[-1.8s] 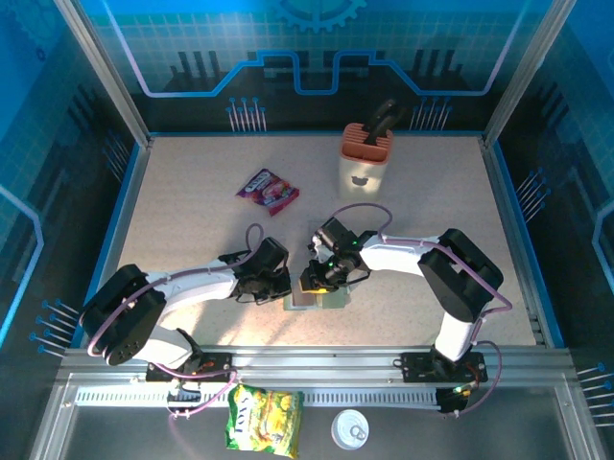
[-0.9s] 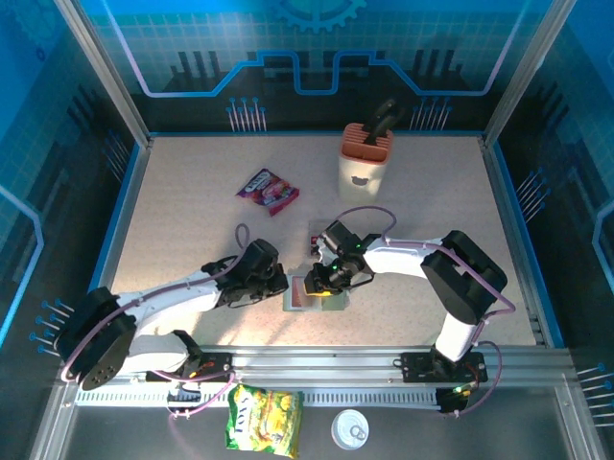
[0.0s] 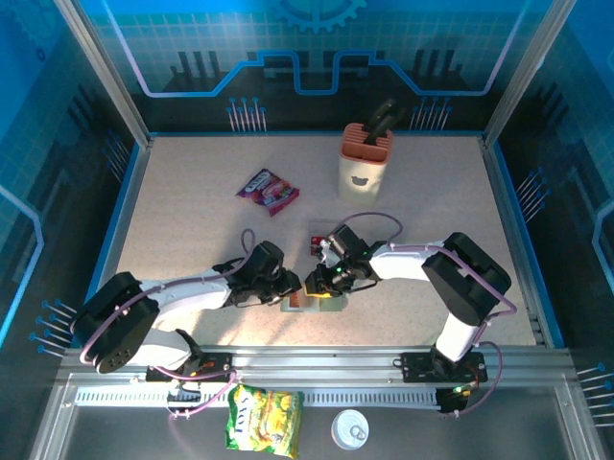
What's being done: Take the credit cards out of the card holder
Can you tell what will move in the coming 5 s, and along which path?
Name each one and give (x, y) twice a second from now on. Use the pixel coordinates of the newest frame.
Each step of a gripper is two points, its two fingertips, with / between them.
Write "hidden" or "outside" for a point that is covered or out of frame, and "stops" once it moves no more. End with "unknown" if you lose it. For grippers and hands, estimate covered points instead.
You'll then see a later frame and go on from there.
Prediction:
robot's left gripper: (292, 292)/(299, 288) (298, 291)/(301, 289) (303, 288)/(308, 285) (321, 287)/(326, 285) (324, 289)/(337, 283) (309, 281)/(322, 274) (287, 289)/(297, 284) (286, 295)/(292, 292) stops
robot's right gripper: (307, 293)/(314, 295) (308, 294)/(315, 295) (312, 284)/(320, 285) (327, 275)/(336, 276) (334, 274)/(343, 275) (333, 277)/(341, 279) (324, 286)/(333, 288) (319, 286)/(328, 287) (317, 287)/(326, 288) (313, 286)/(322, 288) (309, 287)/(317, 289)

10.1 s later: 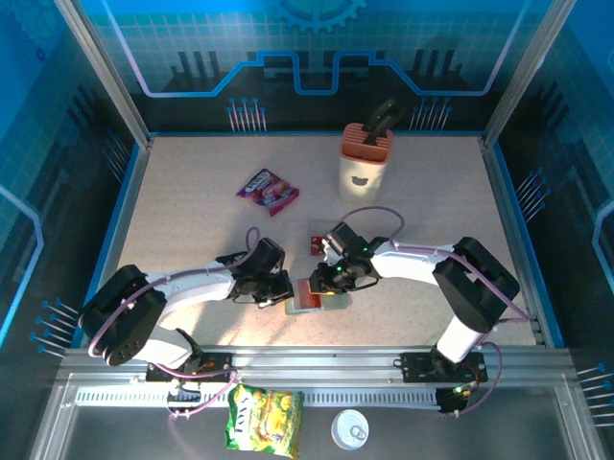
robot's right gripper: (313, 291)/(320, 292) (312, 288)/(319, 289) (312, 289)/(319, 289) (317, 292)/(323, 293) (316, 290)/(321, 292) (318, 291)/(323, 292) (315, 286)/(321, 288) (320, 293)/(325, 295) (314, 292)/(318, 294) (316, 293)/(316, 293) (326, 290)/(326, 290)

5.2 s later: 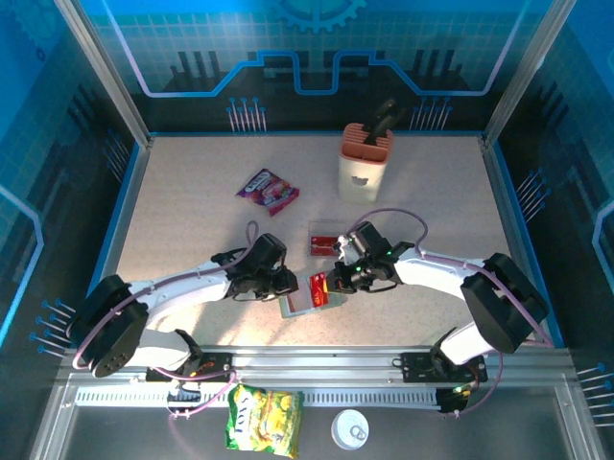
red credit card: (319, 289) (321, 280) (329, 268) (334, 253) (330, 228) (329, 234) (326, 243) (325, 244) (325, 244) (325, 244) hidden
robot's left gripper: (288, 291)/(294, 288) (283, 298)/(291, 295) (287, 295)/(293, 293) (285, 290)/(292, 288) (277, 292)/(285, 289) (276, 290)/(285, 287) (277, 290)/(285, 287) (282, 293)/(286, 292) (285, 292)/(285, 292) stops
robot's right gripper: (327, 290)/(327, 290) (329, 281)/(329, 281) (337, 270)/(337, 270) (342, 252)/(342, 252) (337, 226)/(337, 226) (334, 230)/(334, 230) (333, 235)/(334, 232) (330, 248)/(333, 246) (322, 268)/(322, 268) (306, 281)/(311, 281) (300, 289)/(305, 289)

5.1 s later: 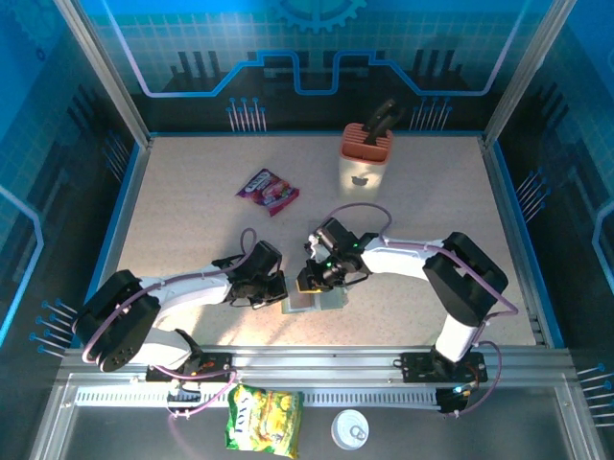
robot's left gripper: (283, 296)/(283, 296) (283, 296)/(283, 296) (283, 296)/(283, 296) (283, 296)/(283, 296) (282, 291)/(283, 290) (292, 288)/(297, 286) (295, 291)/(300, 288) (299, 290)/(301, 288) (309, 281)/(312, 279) (325, 283)/(328, 281) (327, 279)/(335, 276)
robot's right gripper: (300, 290)/(305, 291) (301, 295)/(306, 295) (303, 295)/(308, 295) (310, 294)/(314, 295) (313, 296)/(315, 296) (313, 296)/(316, 297) (313, 296)/(316, 296) (312, 292)/(316, 292) (319, 277)/(324, 278) (336, 272)/(342, 273) (337, 272)/(343, 273)

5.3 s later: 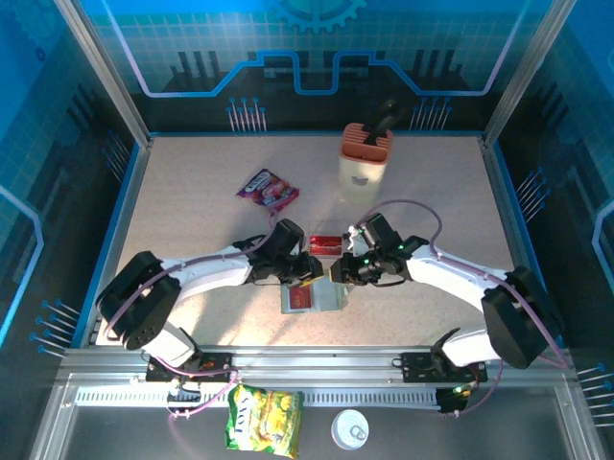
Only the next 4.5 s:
robot's left gripper: (315, 279)/(321, 276) (295, 290)/(298, 289) (292, 292)/(292, 292) (291, 292)/(291, 292) stops
robot's right gripper: (332, 279)/(337, 279) (313, 288)/(318, 288) (305, 289)/(310, 289) stops

